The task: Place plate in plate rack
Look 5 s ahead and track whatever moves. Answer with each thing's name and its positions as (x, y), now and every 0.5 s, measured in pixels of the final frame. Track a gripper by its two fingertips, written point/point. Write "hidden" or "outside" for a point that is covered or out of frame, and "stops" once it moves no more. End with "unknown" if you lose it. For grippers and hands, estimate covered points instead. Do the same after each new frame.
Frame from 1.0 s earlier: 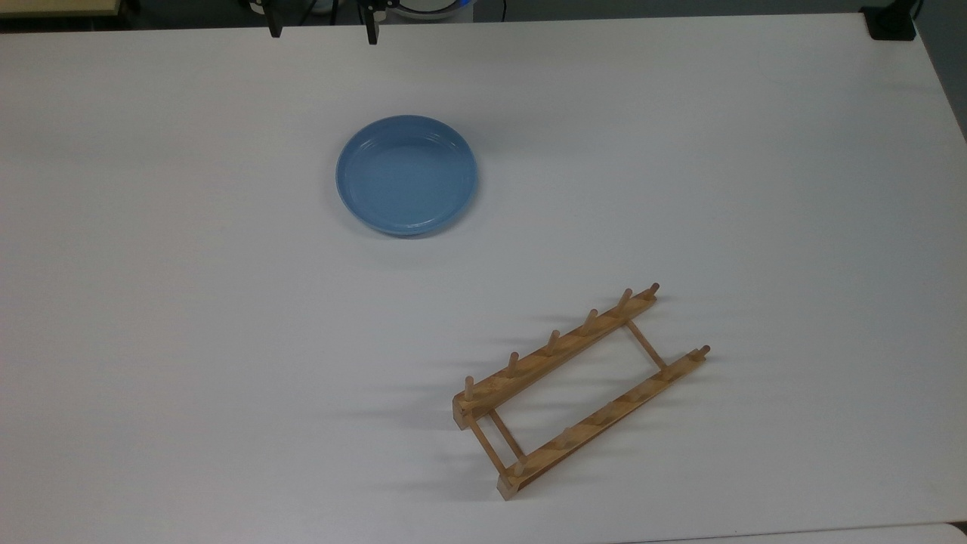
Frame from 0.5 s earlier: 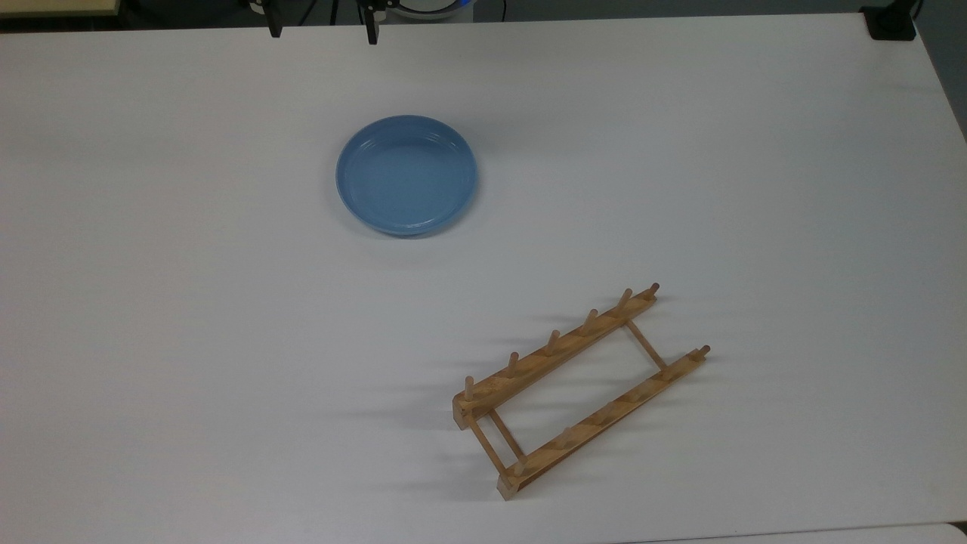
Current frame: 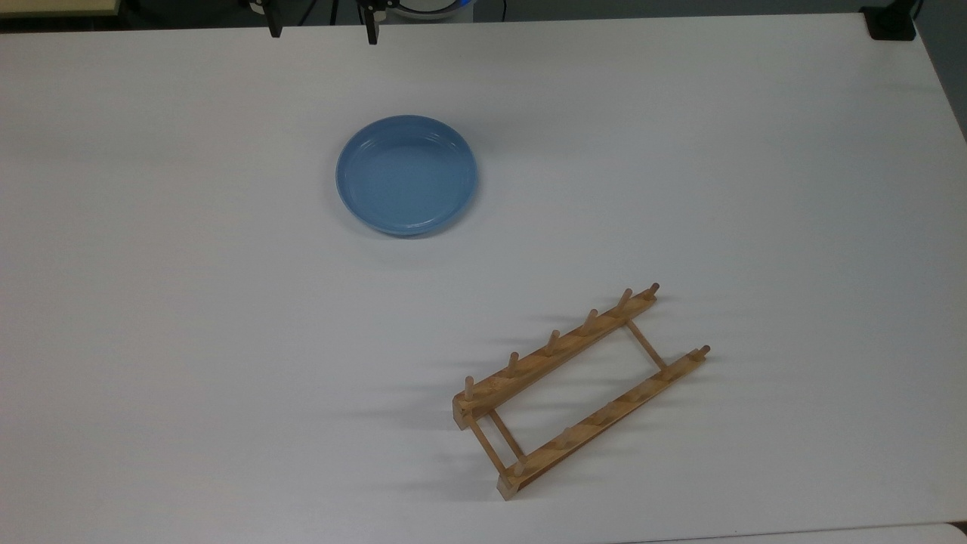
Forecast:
blue plate: (406, 175) (406, 175) (406, 175) (406, 175) (406, 175) (406, 175) (406, 179) (404, 195) (403, 208) (384, 197) (389, 215)
gripper: (283, 35)/(370, 41) (282, 35)/(369, 41) (280, 39)/(369, 37) (281, 55)/(364, 47) (296, 141)/(368, 133) (297, 189)/(362, 181) (310, 208)/(361, 203) (336, 216)/(348, 215) (337, 219)/(344, 218) (302, 186)/(306, 186) (293, 144)/(298, 146)

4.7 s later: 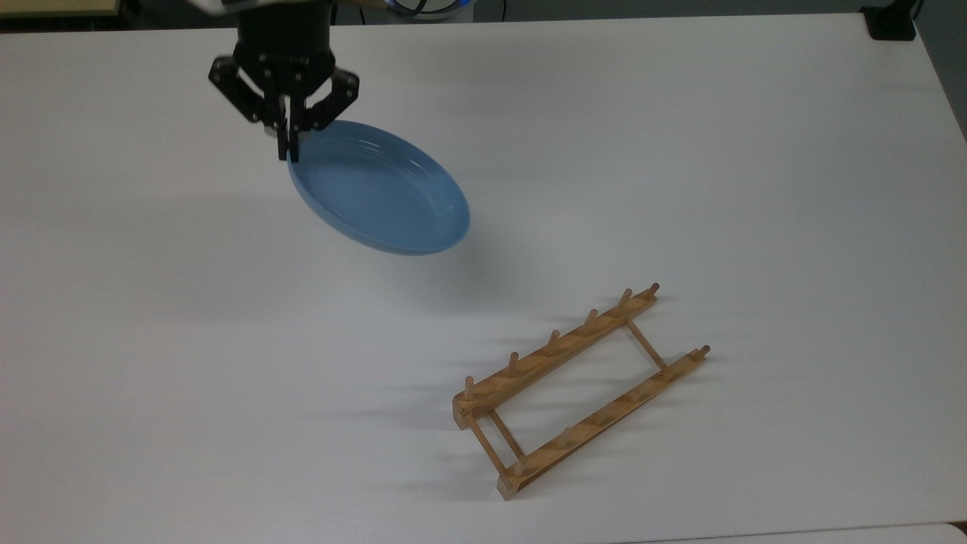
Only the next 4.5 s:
blue plate: (379, 187) (398, 240) (476, 312) (523, 365) (522, 389) (514, 400) (515, 408) stops
gripper: (287, 158)/(292, 158) (304, 153)/(309, 156) (401, 218)/(405, 222) (447, 277)/(451, 280) (455, 312)/(459, 315) (438, 301)/(474, 329) (414, 222)/(491, 282) (413, 79)/(482, 131) outside outside

